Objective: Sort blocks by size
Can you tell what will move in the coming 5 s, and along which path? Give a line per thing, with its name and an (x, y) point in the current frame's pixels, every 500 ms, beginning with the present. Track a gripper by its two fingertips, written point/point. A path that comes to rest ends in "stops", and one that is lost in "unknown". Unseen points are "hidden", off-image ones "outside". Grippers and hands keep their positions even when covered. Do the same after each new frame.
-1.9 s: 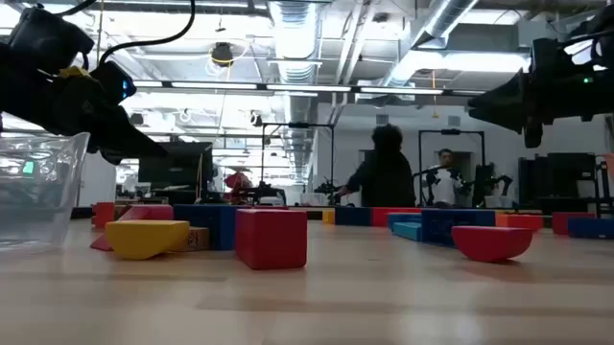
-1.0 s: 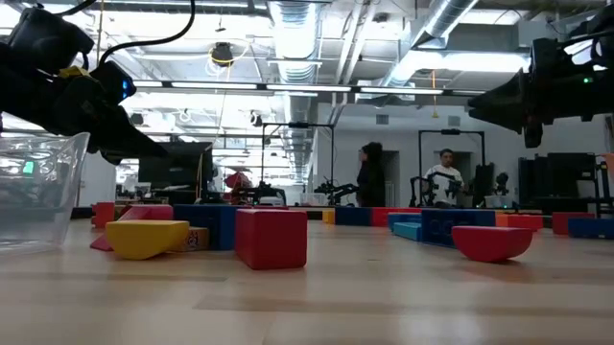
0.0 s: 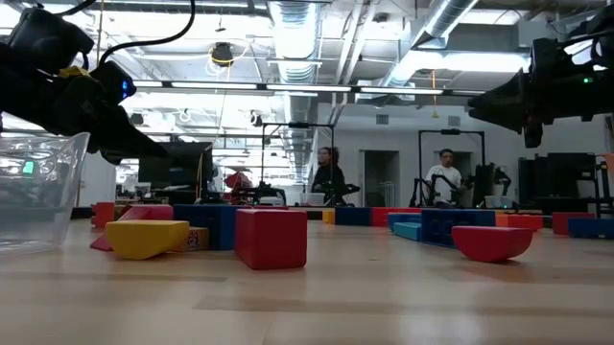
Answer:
robot's left gripper: (161, 167)/(161, 167) (161, 167)/(161, 167) (163, 162)/(163, 162) (165, 160)/(165, 160) (186, 101)/(186, 101) (189, 64)/(189, 64) (189, 85)/(189, 85) (182, 106)/(185, 105) (181, 103)/(183, 103) (181, 104)/(183, 104) (180, 108)/(181, 108)
robot's right gripper: (467, 106)/(468, 116) (467, 106)/(468, 116) (467, 105)/(468, 116) (467, 105)/(469, 115) (473, 60)/(468, 74) (428, 98)/(428, 105) (425, 169)/(423, 169) (426, 195)/(427, 191) (419, 208)/(420, 205) (423, 222)/(425, 219) (429, 219)/(429, 217)

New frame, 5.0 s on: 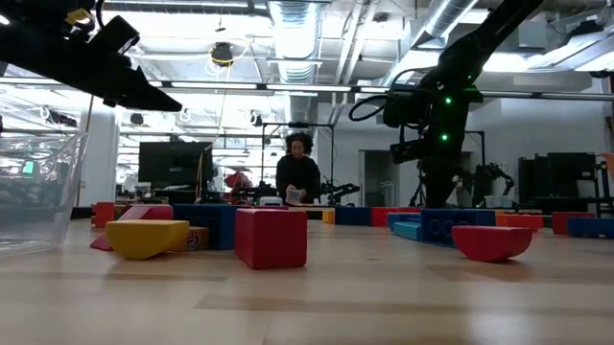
long red toy brick: (418, 218) (420, 176) (508, 99) hidden hidden hidden hidden hidden hidden hidden hidden
red half-round block: (491, 242) (491, 242) (491, 242) (491, 242) (491, 242) (491, 242) (491, 242) (491, 242) (492, 242) (496, 241) (405, 150)
robot's left gripper: (180, 108)/(181, 108) (180, 108)/(182, 107) (185, 93)/(187, 89) (186, 89)/(185, 81) (182, 101)/(181, 95) (181, 109)/(180, 102) (179, 114)/(178, 107) (181, 109)/(179, 102) (180, 110)/(179, 104) (180, 110)/(179, 104) (182, 104)/(180, 99)
robot's right gripper: (429, 219)/(429, 217) (435, 177)/(433, 177) (539, 94)/(538, 103) outside outside (471, 156)/(491, 168) (513, 218)/(531, 214) (473, 230)/(501, 226) (473, 239)/(499, 234) (486, 258)/(502, 252) (395, 139)/(407, 145)

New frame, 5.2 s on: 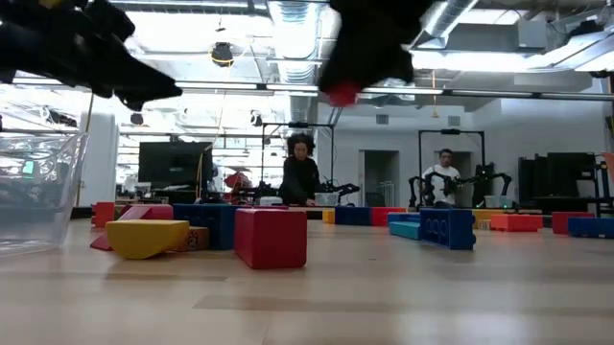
red half-round block: (342, 90) (236, 82) (239, 83) (241, 83) (241, 84) (242, 90) (222, 111) hidden hidden hidden hidden
robot's left gripper: (180, 89)/(173, 82) (184, 70)/(175, 69) (204, 84)/(197, 92) (241, 73)/(237, 91) (259, 70)/(254, 90) (258, 80)/(257, 87) (244, 110)/(240, 116) (83, 61)/(59, 44) outside (30, 107)/outside (90, 164)/(58, 167)
robot's right gripper: (311, 84)/(322, 101) (218, 73)/(228, 91) (226, 73)/(229, 91) (227, 66)/(230, 86) (227, 67)/(231, 89) (232, 69)/(237, 95) (293, 82)/(295, 105) (329, 131)/(334, 144) (331, 135)/(335, 147) (330, 132)/(333, 144) (340, 157)/(340, 165)

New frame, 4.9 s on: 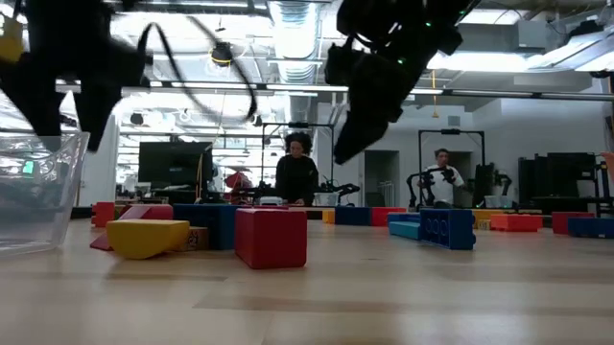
small red-orange toy brick: (104, 215) (104, 215) (104, 215) (106, 198) (106, 164) (99, 109) hidden hidden hidden hidden hidden
clear plastic bin: (35, 194) (35, 194) (35, 194) (35, 194) (35, 194) (35, 194) (35, 194) (37, 194) (42, 196) stops
robot's left gripper: (87, 154)/(54, 157) (110, 184)/(74, 187) (116, 204)/(76, 209) (109, 215)/(90, 219) (115, 165)/(102, 165) (61, 75)/(41, 61) outside (12, 142)/outside outside outside (44, 118)/(2, 118)
robot's right gripper: (337, 156)/(338, 164) (339, 153)/(338, 161) (330, 146)/(330, 155) (329, 146)/(329, 156) (344, 137)/(346, 146) (371, 103)/(372, 112) (367, 106)/(369, 114) (365, 105)/(367, 114) (365, 105)/(367, 114) (364, 100)/(365, 109) (363, 99)/(364, 109)

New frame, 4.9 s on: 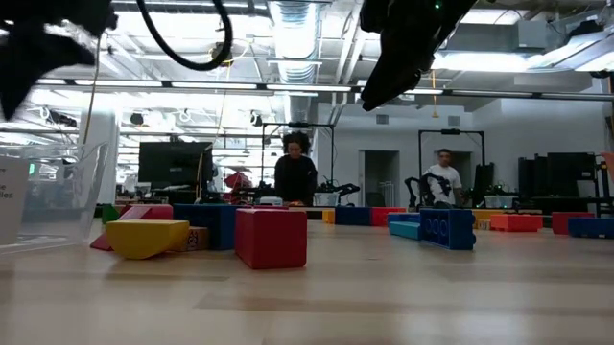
green block: (110, 215) (110, 215) (110, 215) (110, 215) (110, 215) (110, 215) (110, 215) hidden hidden (131, 188) (128, 133)
robot's left gripper: (8, 118)/outside (39, 164)/outside outside outside (78, 153)/(56, 157) (119, 174)/(117, 174) (104, 192)/(110, 196) (104, 211)/(106, 220) (109, 217)/(110, 223) (124, 199)/(125, 200) (117, 137)/(114, 128)
robot's right gripper: (363, 99)/(364, 109) (363, 99)/(364, 109) (363, 98)/(364, 108) (361, 97)/(363, 107) (358, 94)/(360, 105) (358, 94)/(358, 103) (356, 92)/(354, 100) (352, 89)/(351, 97) (353, 89)/(351, 97) (359, 90)/(357, 98) (391, 111)/(387, 117)

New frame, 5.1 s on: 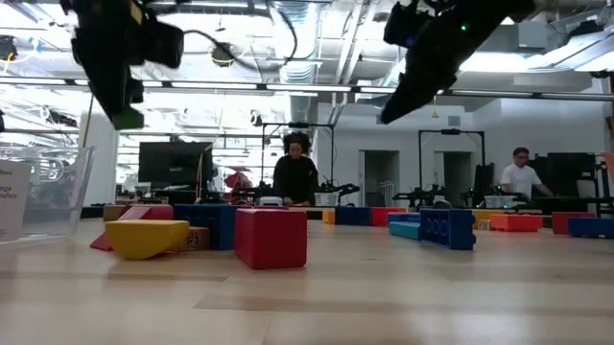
green block: (128, 119) (14, 99) hidden hidden hidden hidden hidden hidden hidden hidden hidden
dark red rectangular block: (153, 216) (153, 216) (153, 216) (153, 216) (153, 216) (145, 216) (160, 198) (206, 150) (260, 89) (304, 41) (306, 46)
robot's left gripper: (117, 125)/(113, 113) (10, 120)/outside (121, 131)/(117, 123) (144, 173)/(145, 175) (157, 196)/(159, 199) (149, 221)/(149, 225) (155, 221)/(153, 222) (254, 101)/(256, 97) (283, 27)/(283, 18) (311, 17)/(311, 7) (312, 28)/(312, 17)
robot's right gripper: (382, 113)/(380, 120) (385, 112)/(382, 120) (375, 102)/(373, 111) (373, 99)/(371, 108) (377, 109)/(374, 117) (377, 110)/(374, 118) (377, 110)/(374, 118) (364, 78)/(364, 88) (306, 76)/(312, 85) (279, 58)/(288, 67) (283, 56)/(288, 62)

